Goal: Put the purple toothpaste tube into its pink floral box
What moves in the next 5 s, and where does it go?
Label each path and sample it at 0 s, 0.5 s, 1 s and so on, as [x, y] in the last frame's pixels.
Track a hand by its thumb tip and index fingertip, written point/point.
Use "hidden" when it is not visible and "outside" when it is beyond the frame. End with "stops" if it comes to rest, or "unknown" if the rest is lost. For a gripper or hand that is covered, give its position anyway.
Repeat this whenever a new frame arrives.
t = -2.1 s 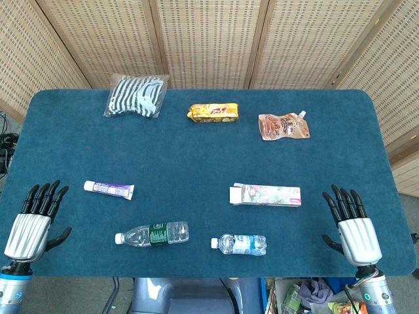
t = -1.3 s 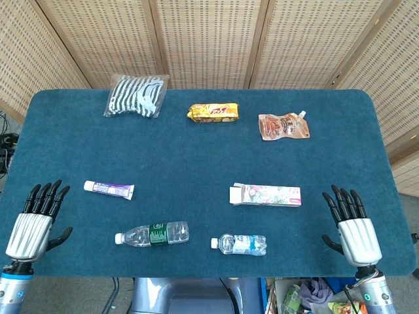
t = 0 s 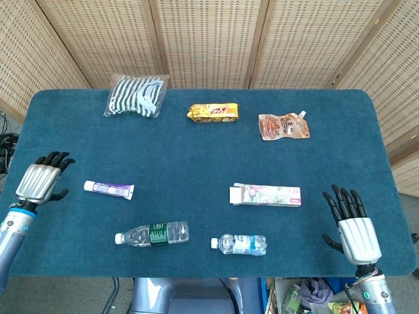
purple toothpaste tube: [109, 190] [109, 190] [109, 190] [109, 190] [115, 186] [116, 177] [111, 174] [108, 175] [107, 176] [111, 178] [117, 176]
pink floral box: [265, 195] [265, 195] [265, 195] [265, 195] [265, 195] [265, 195] [265, 195] [265, 195] [265, 195] [263, 198] [244, 201]
left robot hand: [67, 190]/[75, 161] [80, 192]/[88, 169] [89, 196]/[97, 173] [96, 198]/[103, 178] [105, 194]/[109, 179] [107, 183]/[109, 170] [102, 181]/[101, 169] [100, 181]/[99, 169] [99, 183]/[99, 171] [102, 184]/[102, 172] [107, 183]/[107, 171]
right robot hand: [323, 235]/[324, 192] [325, 235]/[327, 192] [326, 234]/[328, 191] [327, 234]/[329, 191] [326, 233]/[329, 190] [323, 234]/[325, 190] [292, 227]/[285, 183] [270, 220]/[261, 178] [266, 213]/[258, 175] [274, 210]/[272, 185] [259, 215]/[256, 189]

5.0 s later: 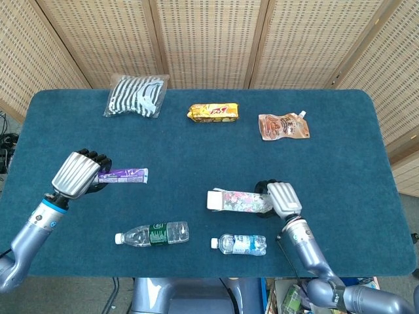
purple toothpaste tube: [117, 176] [135, 180] [148, 186] [139, 183] [138, 175] [147, 175] [154, 178] [160, 180] [167, 181] [177, 179] [183, 176]
pink floral box: [244, 201] [220, 204] [205, 192] [223, 180] [223, 180] [218, 184] [215, 187] [213, 187] [211, 187] [214, 185] [218, 183]
left robot hand: [107, 183]/[107, 171] [125, 186]/[126, 174] [137, 192]/[139, 180] [128, 189]/[129, 177] [128, 183]/[128, 169] [137, 181]/[137, 169] [144, 184]/[145, 172] [150, 186]/[151, 174] [157, 188]/[157, 176] [167, 186]/[168, 173] [173, 183]/[176, 169]
right robot hand: [259, 215]/[256, 189] [235, 218]/[233, 192] [221, 207]/[220, 181] [237, 196]/[238, 171] [238, 196]/[239, 171] [233, 200]/[234, 175] [231, 202]/[231, 177] [229, 203]/[229, 177] [227, 203]/[228, 178] [226, 203]/[229, 176] [228, 202]/[233, 175]

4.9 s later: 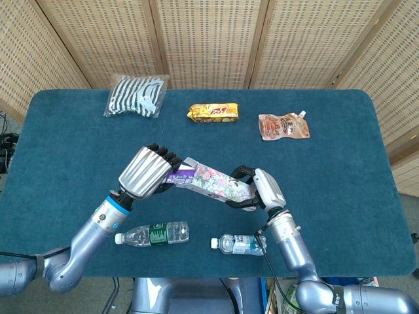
purple toothpaste tube: [183, 177] [185, 171] [194, 160] [198, 158] [211, 145] hidden hidden hidden hidden hidden hidden
pink floral box: [217, 183] [221, 183] [227, 178] [232, 181] [243, 175] [274, 166] [264, 170] [279, 185] [307, 198] [313, 208] [309, 215]
left robot hand: [173, 184]/[175, 171] [175, 178]/[178, 164] [175, 169]/[187, 147] [175, 159]/[194, 117] [170, 160]/[186, 111] [149, 162]/[159, 116] [142, 166]/[154, 122] [128, 180]/[137, 137] [118, 190]/[124, 149] [113, 194]/[117, 154] [110, 197]/[113, 155]
right robot hand: [227, 202]/[232, 175] [232, 200]/[239, 173] [242, 196]/[246, 172] [247, 199]/[249, 175] [257, 195]/[259, 171] [283, 188]/[283, 164] [277, 192]/[279, 165] [288, 202]/[294, 178] [313, 212]/[321, 192] [319, 221]/[327, 201] [317, 228]/[326, 204]

